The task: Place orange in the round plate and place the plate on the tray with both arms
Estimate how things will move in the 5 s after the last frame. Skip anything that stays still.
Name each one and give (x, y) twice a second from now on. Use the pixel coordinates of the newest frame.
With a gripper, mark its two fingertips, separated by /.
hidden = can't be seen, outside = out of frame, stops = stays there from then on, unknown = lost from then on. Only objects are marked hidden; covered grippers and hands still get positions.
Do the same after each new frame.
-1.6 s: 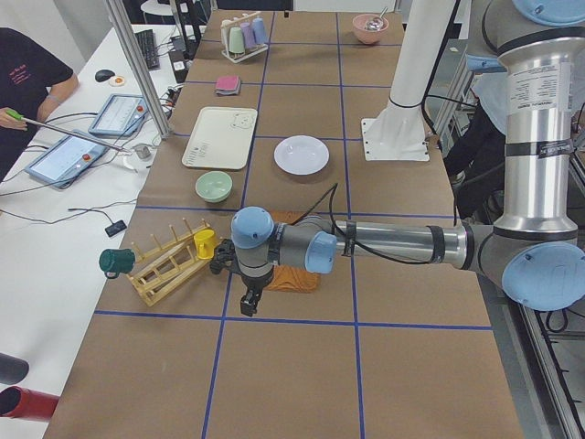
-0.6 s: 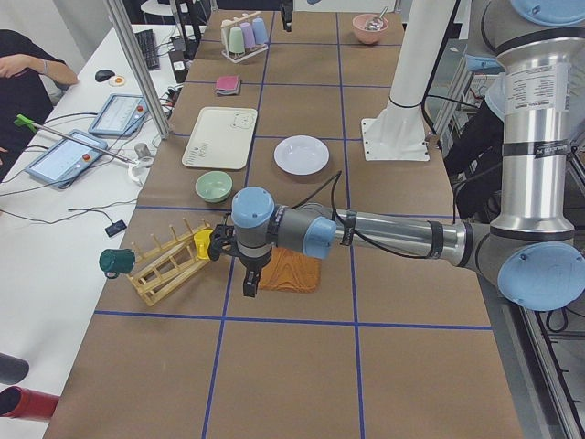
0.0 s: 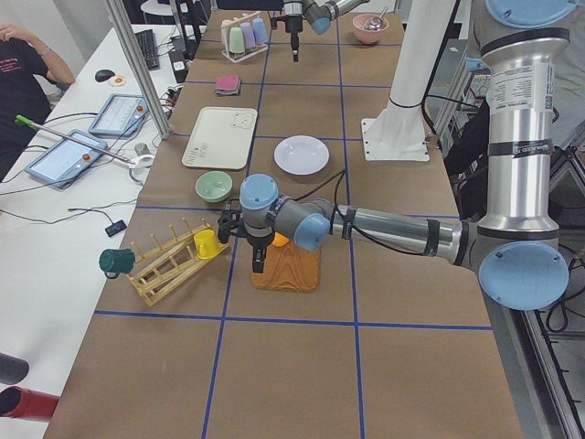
orange: (279, 235) (279, 235) (279, 235) (279, 235) (279, 235) (279, 235) (278, 227) (276, 193) (279, 173) (286, 166) (293, 158)
robot's left gripper: (259, 269)/(263, 242) (264, 254)/(265, 229) (274, 238)/(273, 216) (279, 238)/(278, 216) (281, 241)/(279, 220) (280, 247)/(279, 226) (278, 243)/(277, 226) (273, 210)/(272, 194) (282, 172)/(280, 158) (295, 163)/(292, 149) (299, 163)/(295, 150)
robot's right gripper: (295, 58)/(295, 59) (301, 78)/(303, 81) (310, 93)/(312, 96) (313, 96)/(314, 99) (315, 99)/(316, 101) (315, 100)/(316, 102) (316, 102)/(317, 105) (316, 106)/(316, 109) (311, 114)/(312, 116) (305, 122)/(306, 123) (299, 122)/(302, 123)

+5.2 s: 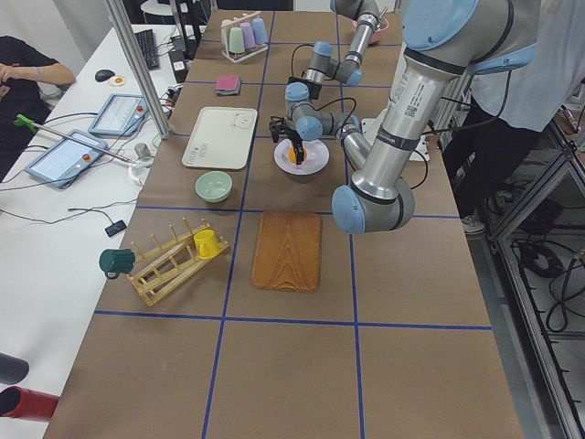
orange: (296, 155) (296, 158) (296, 159) (296, 159) (296, 159) (288, 157) (280, 154) (263, 147) (230, 133) (219, 130) (219, 133)
round white plate: (302, 155) (302, 155) (302, 155) (301, 157) (301, 158) (292, 156) (283, 153) (267, 147) (236, 132) (225, 129) (225, 132)
robot's left gripper: (298, 164)/(295, 151) (296, 161)/(293, 145) (288, 163)/(287, 145) (277, 169)/(278, 151) (269, 174)/(271, 155) (265, 175)/(268, 156) (249, 180)/(255, 160) (236, 196)/(247, 177) (233, 208)/(245, 189) stops
robot's right gripper: (299, 123)/(301, 124) (298, 126)/(301, 127) (299, 133)/(303, 133) (302, 136)/(305, 136) (303, 139)/(306, 139) (303, 137)/(303, 138) (298, 131)/(298, 132) (275, 114)/(276, 114) (248, 107)/(248, 108) (240, 112)/(240, 113) (240, 119)/(240, 120)

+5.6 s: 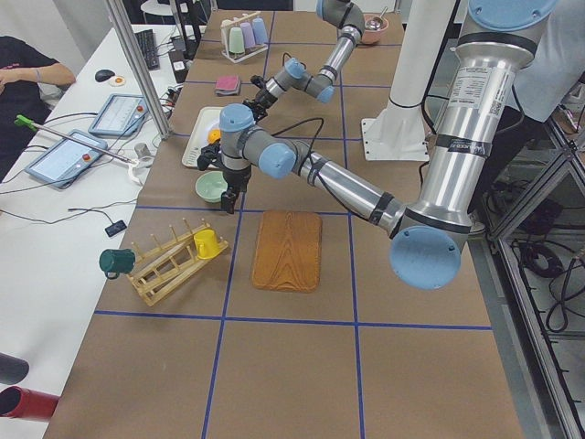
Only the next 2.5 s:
robot's left gripper: (231, 212)/(243, 193) (229, 213)/(242, 194) (223, 243)/(238, 222) (219, 289)/(237, 264) (225, 313)/(241, 284) (231, 320)/(245, 289)
robot's right gripper: (238, 120)/(244, 123) (248, 104)/(257, 100) (246, 62)/(253, 57) (253, 35)/(256, 28) (266, 15)/(265, 6) (291, 11)/(291, 1)

